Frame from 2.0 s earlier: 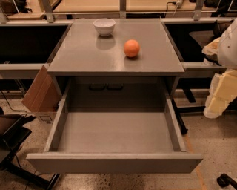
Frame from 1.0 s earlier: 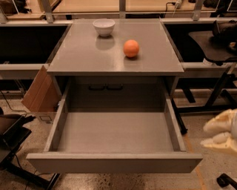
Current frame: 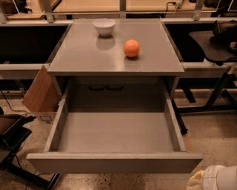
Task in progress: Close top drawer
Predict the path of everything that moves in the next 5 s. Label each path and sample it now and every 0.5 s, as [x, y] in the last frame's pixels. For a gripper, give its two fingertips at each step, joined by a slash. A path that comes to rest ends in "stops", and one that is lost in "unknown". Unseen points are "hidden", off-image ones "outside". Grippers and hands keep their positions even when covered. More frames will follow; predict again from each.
gray drawer: [115, 125] [115, 125] [116, 124] [115, 116] [115, 109] [115, 105] [115, 102] [116, 98] [116, 97] [116, 95] [116, 93]
robot gripper with yellow fingers: [188, 184]/[187, 189] [182, 180]/[182, 184] [172, 169]/[172, 173] [169, 163]/[169, 167] [164, 153]/[164, 156] [160, 138]/[159, 142] [157, 131]/[156, 134] [155, 126]/[154, 129] [153, 120]/[152, 123] [151, 114]/[150, 117] [151, 110]/[150, 113]

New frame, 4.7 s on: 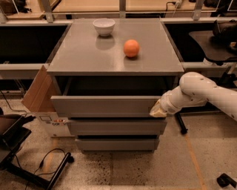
gray drawer: [116, 94] [116, 93] [116, 93] [116, 91] [116, 89] stops
robot gripper with yellow fingers: [151, 112]/[150, 114] [151, 110]/[150, 113] [150, 111]/[149, 114] [151, 105]/[150, 122] [152, 100]/[151, 131] [151, 102]/[150, 127] [150, 111]/[149, 124] [155, 120]/[155, 127] [165, 122]/[165, 127] [182, 98]/[183, 104] [188, 88]/[191, 98]

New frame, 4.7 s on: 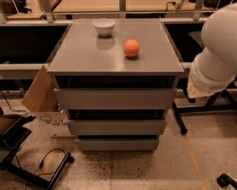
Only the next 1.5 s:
robot gripper with yellow fingers: [188, 90]/[189, 96] [188, 87]/[191, 99] [188, 83]/[193, 102] [187, 81]/[195, 104]

